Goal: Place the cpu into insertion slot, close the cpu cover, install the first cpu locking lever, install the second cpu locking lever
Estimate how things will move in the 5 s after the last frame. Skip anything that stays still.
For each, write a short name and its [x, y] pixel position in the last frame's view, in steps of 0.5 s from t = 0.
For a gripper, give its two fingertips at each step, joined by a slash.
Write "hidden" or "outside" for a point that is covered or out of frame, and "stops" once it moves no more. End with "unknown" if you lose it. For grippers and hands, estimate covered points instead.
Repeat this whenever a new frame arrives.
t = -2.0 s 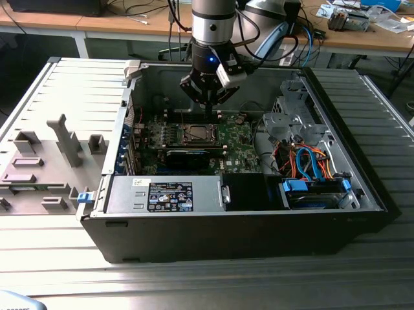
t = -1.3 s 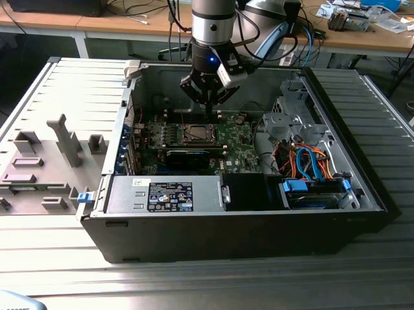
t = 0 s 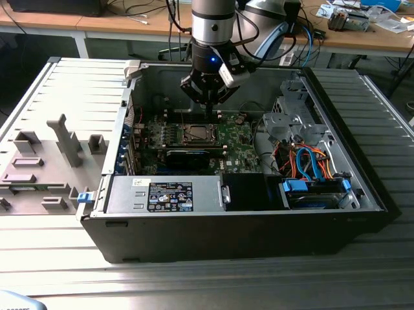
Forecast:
gripper: [209, 117]/[209, 117] [209, 117]/[209, 117] [209, 117]/[209, 117] [209, 117]/[209, 117] [209, 111]/[209, 111] [206, 111]/[206, 111] [204, 111]/[204, 111] stops

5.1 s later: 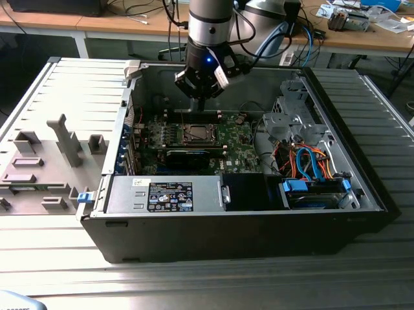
gripper: [201, 110]/[201, 110] [201, 109]/[201, 109] [200, 109]/[200, 109] [199, 108]/[199, 108] [198, 108]/[198, 108] [197, 107]/[197, 107] [196, 106]/[196, 106] [195, 105]/[195, 105] [195, 104]/[194, 104] stops

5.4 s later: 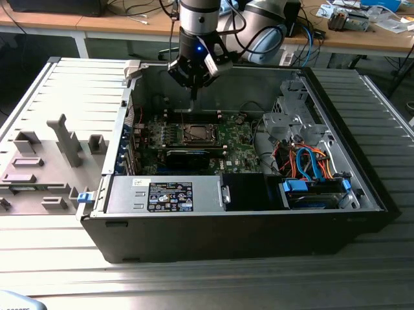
gripper: [194, 100]/[194, 100] [194, 98]/[193, 98] [193, 96]/[193, 96] [193, 95]/[193, 95] [193, 96]/[193, 96] [193, 100]/[193, 100] [193, 96]/[192, 96] [185, 95]/[185, 95] [176, 99]/[176, 99] [176, 104]/[175, 104] [180, 106]/[180, 106]

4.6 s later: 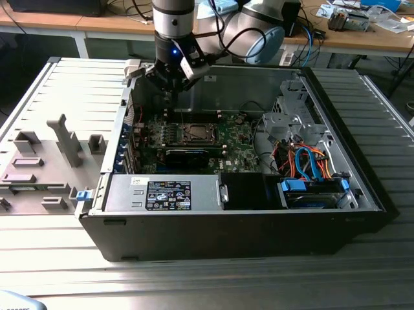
metal CPU locking lever: [182, 117] [189, 117] [193, 117] [195, 117] [195, 117] [195, 117] [196, 120] [197, 123] stops
gripper: [176, 104]/[175, 104] [182, 107]/[182, 107] [187, 109]/[187, 109] [188, 112]/[187, 112] [191, 115]/[191, 115] [191, 118]/[191, 118] [193, 120]/[193, 120] [200, 121]/[199, 121] [204, 123]/[203, 123] [205, 123]/[205, 123] [207, 123]/[207, 123]

